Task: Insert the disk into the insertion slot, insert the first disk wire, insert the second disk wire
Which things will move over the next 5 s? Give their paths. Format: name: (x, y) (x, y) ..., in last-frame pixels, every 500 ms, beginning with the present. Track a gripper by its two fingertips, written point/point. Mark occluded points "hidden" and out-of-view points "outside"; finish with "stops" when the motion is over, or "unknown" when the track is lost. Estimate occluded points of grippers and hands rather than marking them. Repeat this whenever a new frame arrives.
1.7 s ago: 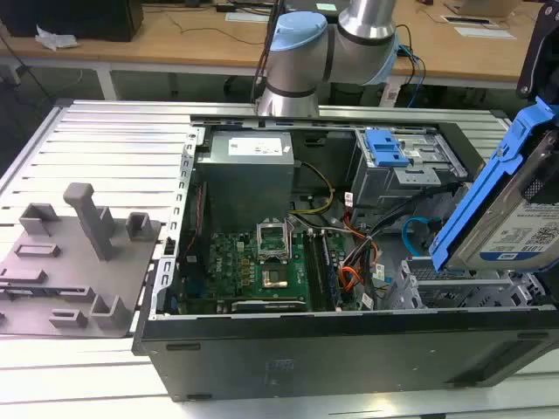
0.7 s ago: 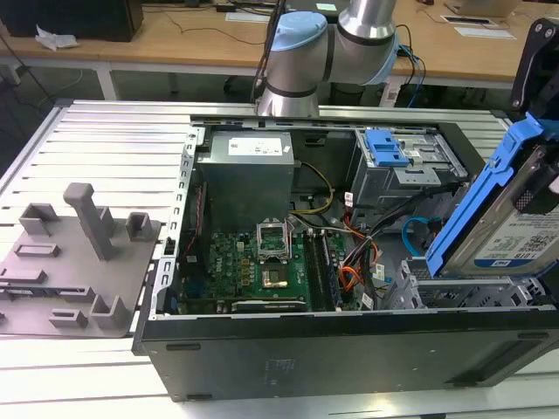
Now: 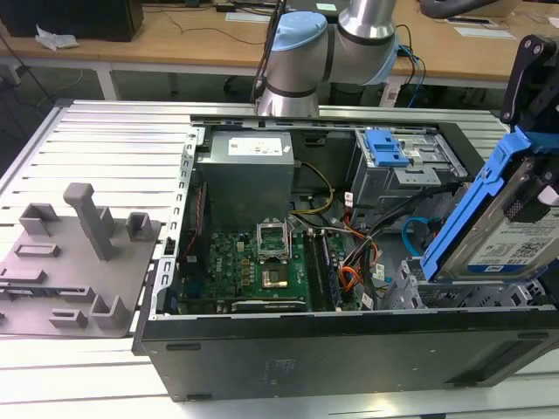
hard disk in blue caddy: (525, 210) (512, 190) (504, 179) (503, 180) (501, 183) (499, 186) (498, 189) (497, 192) (496, 194) (498, 200) (501, 208)
black two-finger gripper: (521, 220)/(523, 208) (506, 197)/(508, 185) (496, 184)/(499, 173) (495, 185)/(498, 174) (493, 188)/(496, 177) (491, 192)/(493, 180) (489, 194)/(491, 183) (487, 197)/(490, 186) (486, 200)/(489, 189) (488, 206)/(491, 195) (492, 213)/(494, 202)

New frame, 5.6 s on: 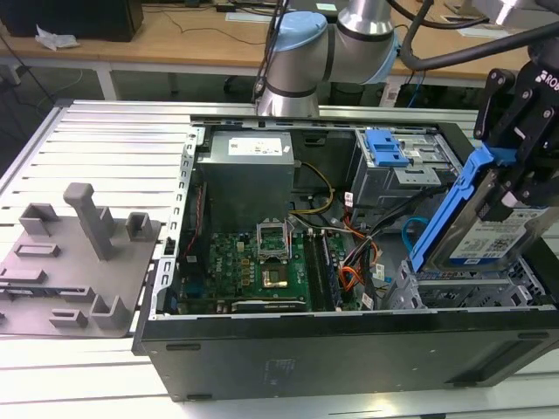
hard disk in blue caddy: (501, 215) (498, 219) (494, 226) (488, 234) (468, 260) (448, 286) (444, 292) stops
black two-finger gripper: (491, 220)/(493, 209) (488, 224)/(491, 213) (483, 231)/(486, 220) (478, 240)/(480, 229) (476, 244)/(472, 224) (475, 247)/(464, 218) (471, 243)/(463, 222) (469, 238)/(464, 227) (471, 235)/(469, 230) (480, 236)/(478, 230) (480, 240)/(477, 234)

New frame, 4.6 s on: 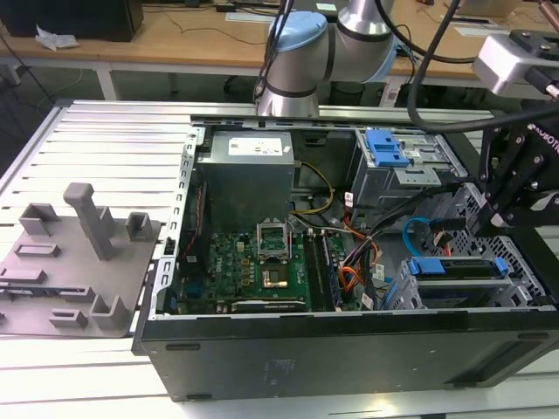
black two-finger gripper: (482, 237)/(480, 230) (480, 241)/(477, 235) (477, 246)/(474, 239) (474, 251)/(472, 244) (474, 251)/(472, 244) (476, 252)/(469, 240) (475, 250)/(465, 234) (473, 247)/(459, 224) (471, 245)/(456, 224) (468, 242)/(453, 224) (466, 240)/(450, 224)

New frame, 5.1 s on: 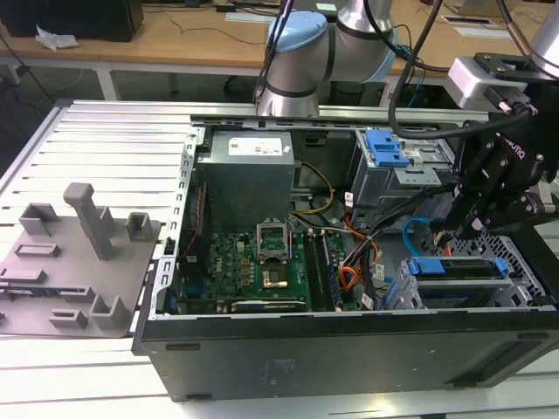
black two-finger gripper: (466, 239)/(450, 224) (463, 235)/(448, 219) (460, 232)/(447, 214) (458, 230)/(445, 209) (455, 230)/(445, 214) (452, 230)/(445, 219) (451, 231)/(446, 223) (453, 232)/(449, 225) (455, 234)/(451, 228) (458, 238)/(454, 231) (461, 243)/(457, 236)

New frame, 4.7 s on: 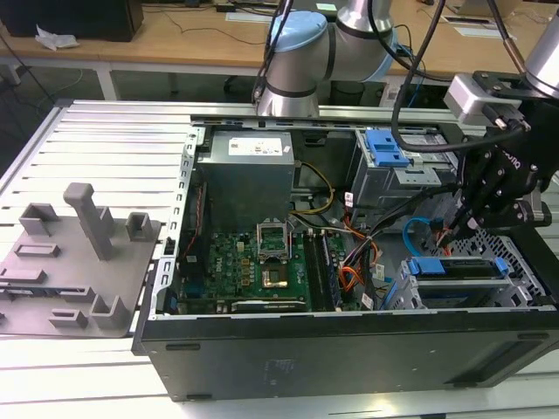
multicoloured power wire with black connector: (448, 237) (450, 241) (451, 243) (452, 245) (453, 246) (455, 247) (456, 248) stops
black two-finger gripper: (459, 239)/(455, 232) (463, 246)/(458, 239) (465, 251)/(461, 244) (467, 253)/(463, 246) (468, 255)/(464, 248) (470, 258)/(466, 250) (473, 260)/(468, 252) (475, 262)/(469, 254) stops

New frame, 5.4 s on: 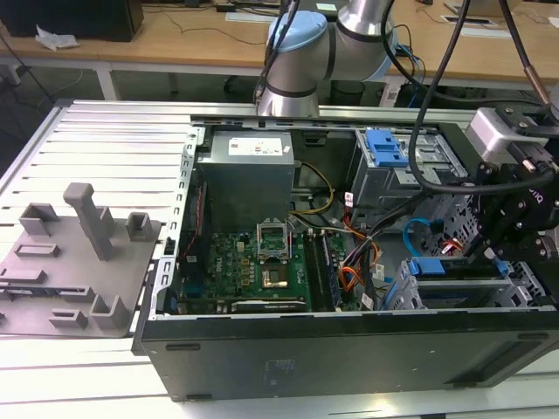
black two-finger gripper: (476, 266)/(471, 258) (480, 263)/(474, 254) (484, 259)/(477, 249) (487, 256)/(480, 244) (491, 252)/(482, 239) (490, 250)/(484, 240) (489, 248)/(486, 243) (489, 248)/(486, 243) (486, 248)/(483, 243) (479, 248)/(475, 242) (471, 248)/(467, 242)

